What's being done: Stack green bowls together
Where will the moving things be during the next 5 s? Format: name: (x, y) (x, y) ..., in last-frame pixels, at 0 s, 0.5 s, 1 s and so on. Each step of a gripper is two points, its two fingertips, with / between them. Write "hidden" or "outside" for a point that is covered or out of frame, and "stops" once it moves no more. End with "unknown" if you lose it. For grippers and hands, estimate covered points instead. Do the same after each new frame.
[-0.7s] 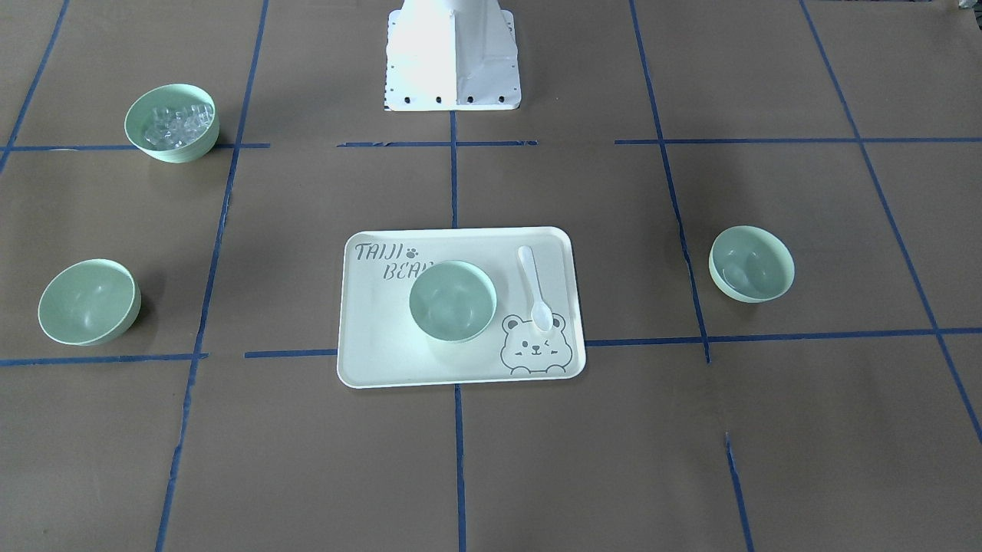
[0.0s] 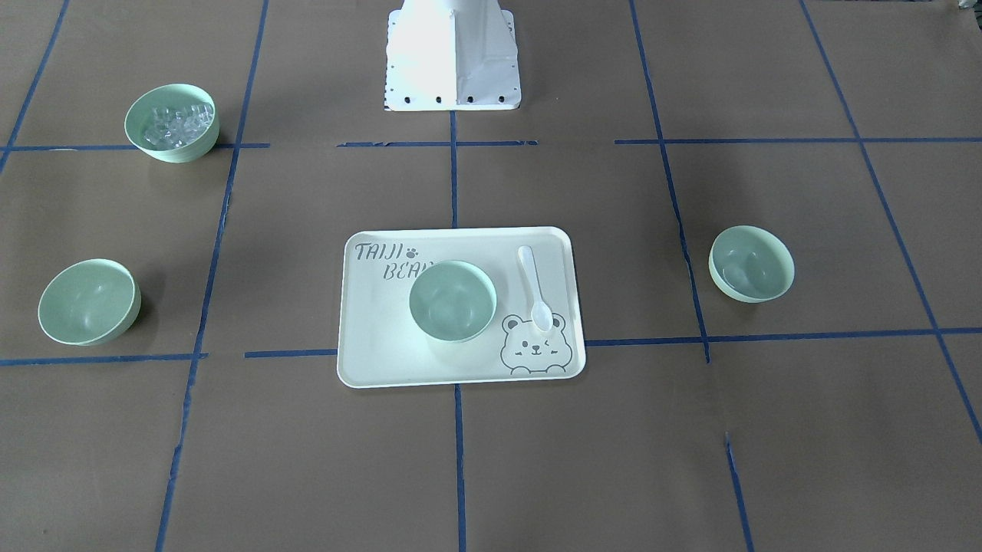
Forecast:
empty green bowl: (89, 302) (89, 302) (89, 302) (89, 302) (146, 293) (212, 283) (278, 273) (352, 269) (404, 276) (447, 285) (450, 292)
empty green bowl: (750, 264) (750, 264) (750, 264) (750, 264) (750, 264) (750, 264) (750, 264) (750, 264) (745, 262) (738, 261) (728, 261)
robot's left gripper: outside outside outside outside outside (977, 246)/(916, 233) (870, 258)/(819, 248) (820, 265)/(774, 256) (787, 270)/(772, 266) (777, 269)/(775, 269) (770, 271)/(768, 271)
robot's right gripper: outside outside (41, 304)/outside (81, 309)/(31, 316) (69, 312)/(62, 313) (116, 297)/(114, 297) (247, 281)/(245, 281) (335, 273)/(333, 273) (391, 277)/(389, 277) (413, 283)/(410, 282) (420, 283)/(418, 283)

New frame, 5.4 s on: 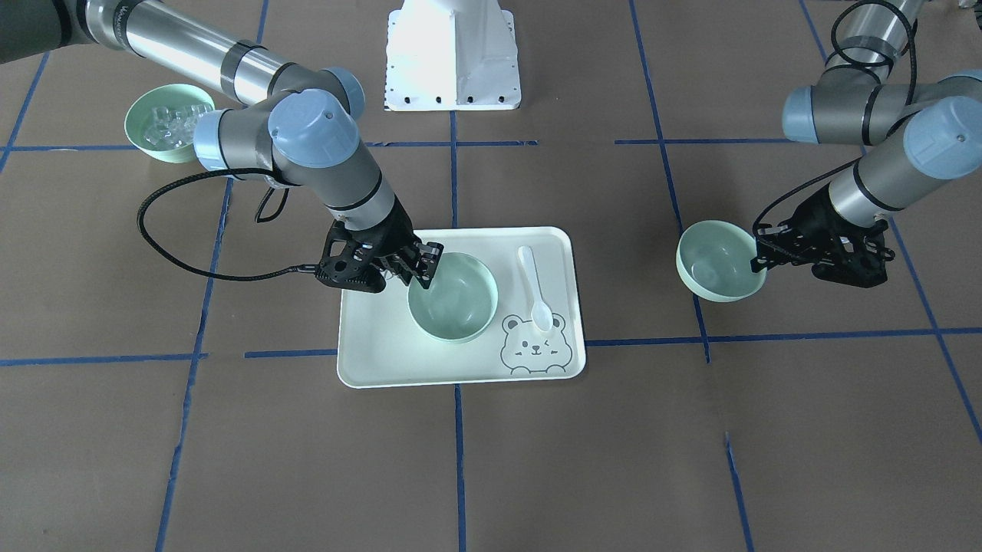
empty green bowl: (720, 261) (609, 263) (498, 266) (458, 274) (447, 285) (449, 289) stops
robot's left gripper: (759, 268)/(757, 267) (711, 270)/(708, 270) (541, 258)/(539, 259) (492, 278)/(489, 278) (487, 280)/(484, 280) (536, 283)/(495, 285) (728, 268)/(667, 257) (980, 262)/(909, 244) outside outside outside
robot's right gripper: (427, 283)/(413, 281) (433, 287)/(383, 280) (311, 298)/(259, 293) (249, 296)/(196, 294) (243, 296)/(191, 294) (232, 300)/(179, 297) (110, 307)/(53, 307) outside outside stops

